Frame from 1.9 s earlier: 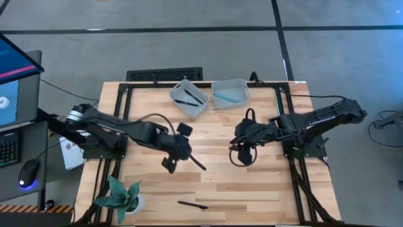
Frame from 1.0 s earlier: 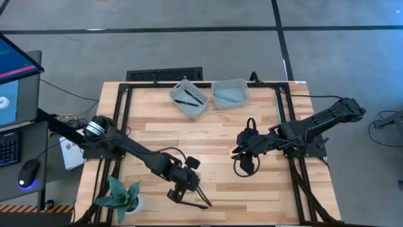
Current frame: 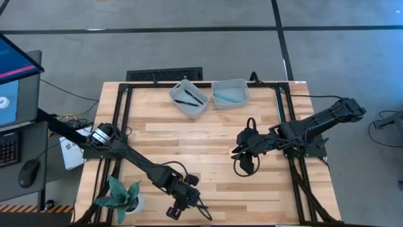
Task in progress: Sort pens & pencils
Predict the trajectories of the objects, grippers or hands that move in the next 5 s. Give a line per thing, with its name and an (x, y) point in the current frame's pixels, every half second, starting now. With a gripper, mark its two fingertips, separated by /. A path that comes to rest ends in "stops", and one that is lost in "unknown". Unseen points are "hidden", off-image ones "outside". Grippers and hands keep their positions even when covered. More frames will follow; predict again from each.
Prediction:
robot's left gripper: (192, 203)/(189, 208) (194, 200)/(189, 210) (193, 198)/(188, 211) (189, 198)/(185, 210) (188, 193)/(185, 205) (187, 190)/(185, 203) (187, 190)/(185, 203) (188, 188)/(186, 201) (189, 189)/(187, 202) (189, 190)/(187, 202) (189, 192)/(188, 199)

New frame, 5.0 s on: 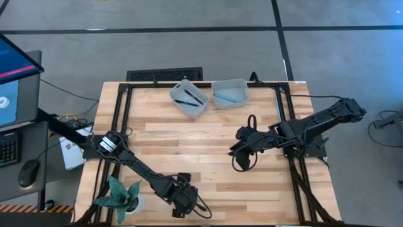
black pen: (194, 202) (196, 197) (196, 197) (196, 197) (199, 177) (201, 156) (204, 130) (210, 91) (203, 79) (194, 83) (190, 89)
robot's left gripper: (189, 192)/(188, 199) (189, 194)/(189, 196) (190, 193)/(190, 194) (190, 193)/(190, 194) (191, 190)/(190, 191) (192, 169)/(191, 170) (198, 131)/(198, 132) (207, 94)/(208, 94) (204, 84)/(204, 84) (194, 88)/(195, 87) (191, 97)/(191, 97)
robot's right gripper: (229, 154)/(231, 149) (229, 154)/(231, 149) (229, 154)/(231, 149) (229, 154)/(231, 149) (229, 154)/(231, 149) (229, 154)/(231, 149) (231, 154)/(233, 149) (231, 152)/(232, 147) (231, 138)/(233, 133) (232, 115)/(234, 111) (231, 111)/(234, 106)

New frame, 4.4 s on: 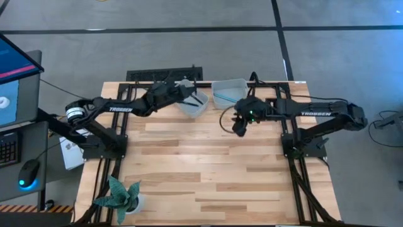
black pen: (195, 81) (190, 88) (186, 94) (185, 98) (190, 100) (190, 100) (191, 101) hidden hidden (191, 101) (191, 101)
robot's left gripper: (196, 87)/(197, 86) (192, 94)/(192, 93) (186, 99)/(187, 99) (187, 100)/(188, 100) (193, 106)/(194, 105) (193, 104)/(193, 104) (194, 101)/(194, 101) (193, 101)/(195, 100) (201, 91)/(203, 89) (212, 118)/(213, 119) (195, 139)/(196, 141)
robot's right gripper: (232, 119)/(234, 115) (231, 110)/(234, 106) (232, 111)/(234, 106) (232, 111)/(234, 106) (234, 113)/(236, 108) stops

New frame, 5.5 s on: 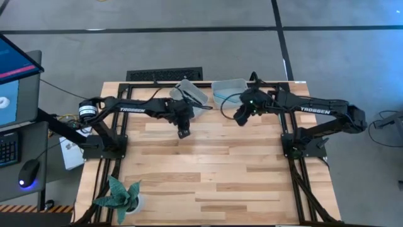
robot's left gripper: (188, 122)/(189, 126) (181, 125)/(181, 129) (184, 123)/(184, 127) (185, 119)/(185, 123) (187, 115)/(187, 120) (189, 114)/(189, 118) stops
robot's right gripper: (237, 111)/(241, 107) (252, 104)/(257, 102) (263, 106)/(268, 105) (263, 114)/(269, 113) (267, 126)/(273, 126) (269, 127)/(275, 127) (271, 125)/(276, 125) (273, 122)/(279, 122) (276, 127)/(282, 127) stops

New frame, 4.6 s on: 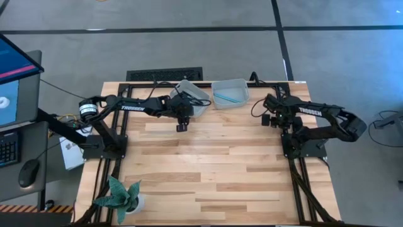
robot's right gripper: (277, 127)/(282, 127) (277, 127)/(282, 127) (277, 127)/(282, 127) (277, 127)/(282, 127) (278, 127)/(283, 127) (278, 127)/(283, 127) (278, 126)/(283, 126) (276, 115)/(281, 116) (275, 115)/(280, 115) (262, 107)/(266, 108) (260, 108)/(265, 108)

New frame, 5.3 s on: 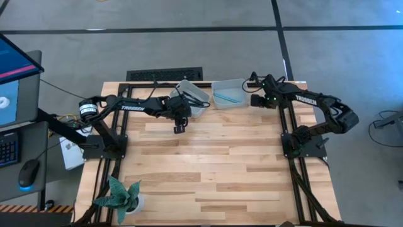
robot's right gripper: (259, 106)/(264, 106) (249, 87)/(254, 87) (242, 72)/(246, 69) (237, 67)/(241, 64) (249, 75)/(254, 74) (255, 71)/(259, 72) (251, 72)/(258, 74) (247, 74)/(260, 79) (261, 71)/(272, 82) (257, 82)/(266, 93) (255, 90)/(264, 100)

